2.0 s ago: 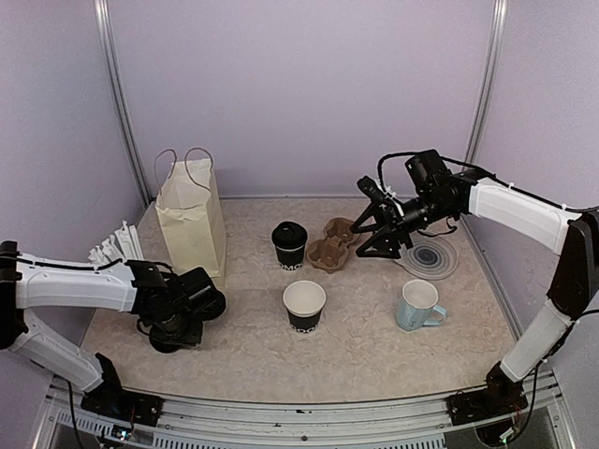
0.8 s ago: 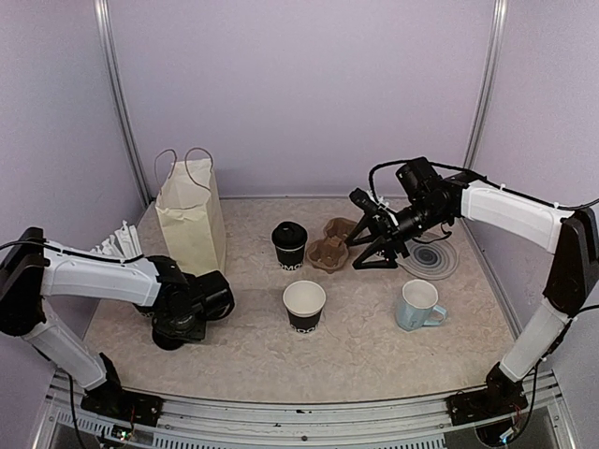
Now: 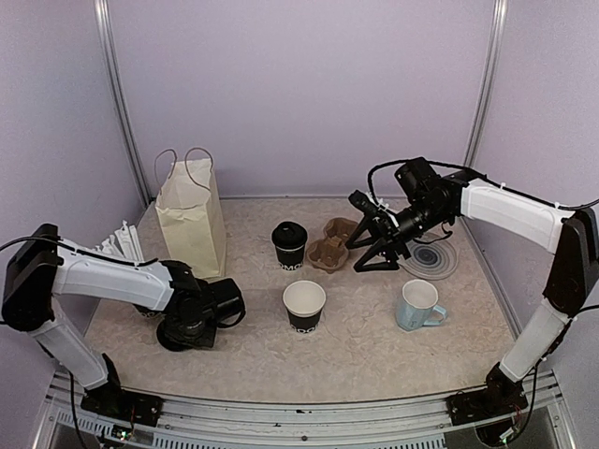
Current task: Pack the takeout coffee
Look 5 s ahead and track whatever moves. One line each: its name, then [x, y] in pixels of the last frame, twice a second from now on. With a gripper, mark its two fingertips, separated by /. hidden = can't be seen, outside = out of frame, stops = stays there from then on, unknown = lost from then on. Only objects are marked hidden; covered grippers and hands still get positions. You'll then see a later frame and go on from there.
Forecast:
black plastic lid: [174, 336] [272, 273] [293, 212] [291, 196] [289, 195] [306, 206] [330, 219] [343, 242] [346, 271] [341, 290] [335, 297]
black paper cup with white interior: [304, 306] [304, 306] [304, 306] [304, 306] [304, 306] [304, 306] [304, 306] [306, 306] [311, 307] [323, 316] [325, 317]
robot's left gripper: [191, 337]/[196, 338] [291, 273]/[295, 274] [299, 209]/[300, 208] [291, 189]/[291, 188] [291, 189]/[291, 188] [291, 191]/[291, 190] [270, 247]/[288, 243] [249, 295]/[269, 296] [283, 287]/[298, 291] [296, 300]/[311, 306] [275, 289]/[296, 293]
robot's right gripper: [355, 269]/[347, 247] [363, 239]/[354, 208] [349, 211]/[340, 181] [314, 215]/[303, 179] [299, 220]/[289, 183] [293, 213]/[287, 188] [335, 224]/[335, 204] [354, 248]/[350, 223] [354, 284]/[345, 259] [350, 303]/[339, 278] [344, 308]/[333, 283]

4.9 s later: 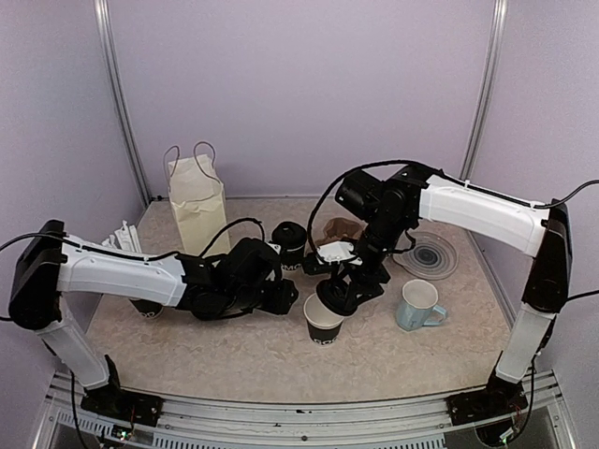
black plastic lid: [336, 297] [330, 298] [329, 303] [324, 308] [320, 312] [320, 312] [320, 311] [321, 311] [321, 311] [320, 311] [325, 309]
robot's left gripper: [277, 291]/[297, 295] [266, 287]/[287, 290] [261, 292]/[282, 295] [260, 292]/[282, 295] [253, 299]/[275, 300] [249, 305]/[271, 305] [275, 308]/[296, 304] [294, 313]/[313, 308] [296, 318]/[312, 314] [295, 321]/[305, 316] [300, 313]/[317, 309]
robot's right gripper: [345, 309]/[334, 284] [339, 309]/[327, 285] [337, 314]/[326, 290] [334, 316]/[323, 293] [329, 324]/[318, 300] [329, 331]/[314, 296] [343, 295]/[338, 253] [343, 298]/[346, 283] [335, 310]/[336, 301] [332, 312]/[333, 306] [336, 308]/[337, 299]

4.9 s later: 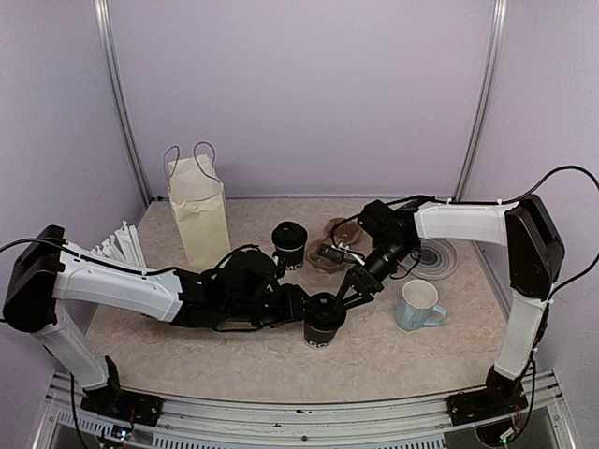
black plastic lid: [325, 309] [324, 310] [323, 311] [323, 310] [322, 308] [334, 314] [358, 337] [375, 349] [378, 336] [382, 323] hidden
black paper cup with white interior: [322, 322] [322, 323] [322, 325] [322, 323] [321, 321] [323, 319] [340, 334] [357, 345] [369, 344] [381, 342] [384, 341]
robot's left gripper: [301, 312]/[316, 307] [285, 305]/[306, 304] [294, 295]/[311, 292] [312, 302]/[325, 300] [309, 304]/[321, 302] [311, 288]/[332, 288] [303, 262]/[333, 271] [332, 305]/[346, 347] [354, 331]/[354, 369] [354, 336]/[361, 371] [353, 333]/[384, 363]
robot's right gripper: [336, 310]/[337, 304] [342, 290]/[341, 276] [342, 298]/[343, 282] [340, 320]/[341, 299] [338, 324]/[343, 307] [342, 286]/[347, 261] [353, 277]/[357, 243] [373, 273]/[374, 235] [384, 273]/[387, 237] [386, 274]/[388, 239] [390, 272]/[395, 239]

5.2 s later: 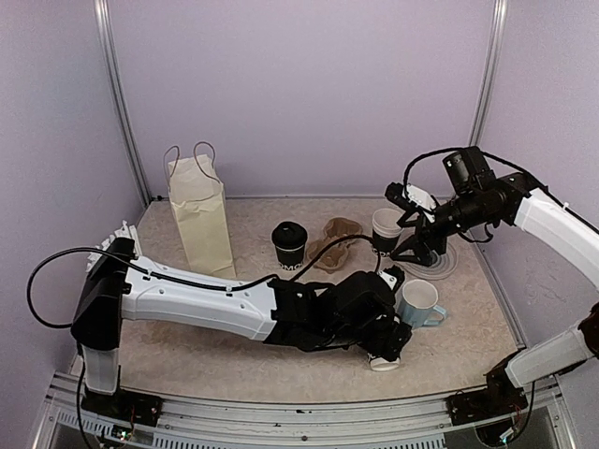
black plastic lid: hidden hidden hidden hidden [372, 310] [358, 290] [359, 265] [362, 253] [350, 257] [333, 269] [345, 284]
black paper cup with white interior: [384, 341] [373, 340] [366, 339] hidden [356, 317] [341, 300] [338, 279] [338, 270] [334, 276] [328, 288] [339, 301]
robot's left gripper: [370, 317]/[408, 338] [359, 331]/[398, 345] [342, 340]/[379, 355] [333, 345]/[360, 361] [339, 318]/[362, 336] [318, 306]/[338, 325] [319, 277]/[338, 297] [325, 279]/[344, 301] [322, 276]/[348, 301] [316, 278]/[343, 301] [331, 290]/[355, 311]
robot's right gripper: [392, 256]/[400, 225] [394, 248]/[404, 217] [393, 248]/[403, 218] [388, 252]/[396, 224] [388, 262]/[390, 235] [383, 258]/[382, 234] [378, 252]/[366, 245] [373, 259]/[358, 254] [371, 259]/[359, 254] [365, 260]/[359, 254] [368, 270]/[369, 259]

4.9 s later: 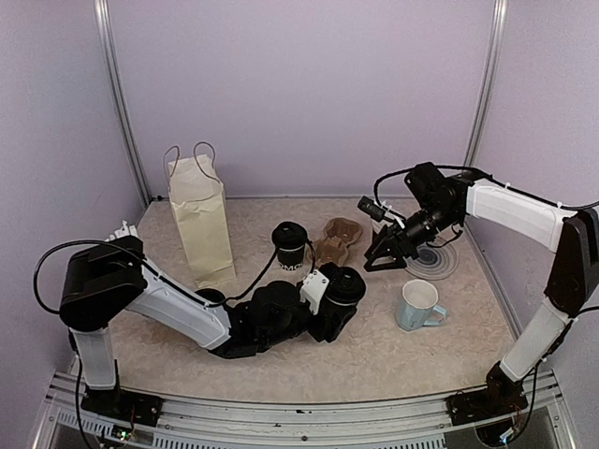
black plastic lid: [344, 283] [345, 293] [344, 303] [342, 304] [338, 306] [337, 305] [343, 295] [367, 259] [376, 248] stops
black paper cup with white interior: [339, 300] [341, 308] [341, 317] [339, 317] [337, 319] [336, 318] [342, 308] [366, 272] [374, 261] stops
robot's left gripper: [329, 290]/[354, 310] [333, 292]/[359, 315] [331, 298]/[359, 326] [314, 309]/[345, 339] [277, 309]/[313, 334] [268, 306]/[305, 328] [263, 297]/[303, 315] [266, 287]/[308, 303] [260, 239]/[308, 251] [156, 158]/[190, 145] [156, 190]/[183, 179]
robot's right gripper: [367, 268]/[368, 257] [367, 286]/[372, 264] [352, 296]/[356, 270] [349, 301]/[348, 272] [344, 316]/[340, 281] [342, 320]/[337, 284] [339, 316]/[337, 288] [366, 267]/[374, 246] [371, 259]/[384, 235] [375, 234]/[390, 209] [376, 237]/[389, 211]

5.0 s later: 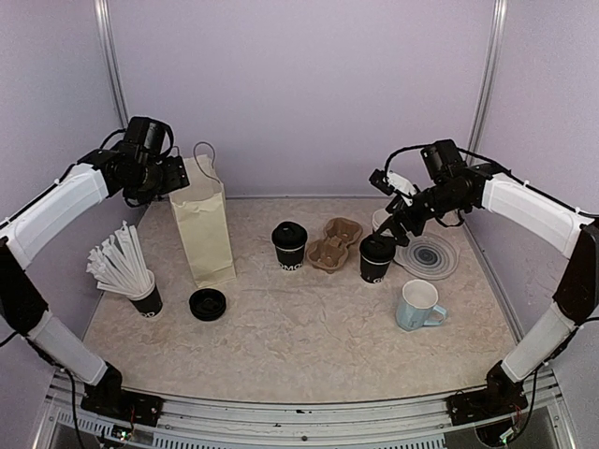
cream paper bag: [199, 218] [203, 217] [202, 174] [196, 150] [188, 162] [185, 170] [182, 173] [183, 177] [196, 200] [198, 226] [190, 234]
brown cardboard cup carrier: [334, 245] [334, 245] [334, 245] [334, 245] [334, 246] [335, 249] [333, 262] [329, 274] [337, 295] [347, 319] [348, 322]
black lidded coffee cup: [289, 246] [289, 246] [289, 246] [289, 246] [290, 246] [291, 246] [288, 252] [282, 277] [281, 296] [289, 297] [295, 298]
robot's left gripper: [155, 189]/[184, 177] [173, 180]/[174, 180] [170, 126]/[170, 126] [155, 106]/[156, 106] [138, 122]/[138, 122] [142, 135]/[142, 135] [139, 135]/[140, 134] [139, 136]/[139, 136] [166, 155]/[167, 155] [171, 176]/[171, 175] [162, 182]/[162, 182]
robot's right gripper: [375, 236]/[389, 211] [378, 238]/[391, 211] [368, 248]/[375, 217] [338, 254]/[338, 251] [329, 260]/[329, 260] [331, 264]/[331, 263] [324, 286]/[324, 285] [326, 293]/[326, 293] [346, 324]/[346, 323] [359, 346]/[354, 336] [304, 303]/[301, 284]

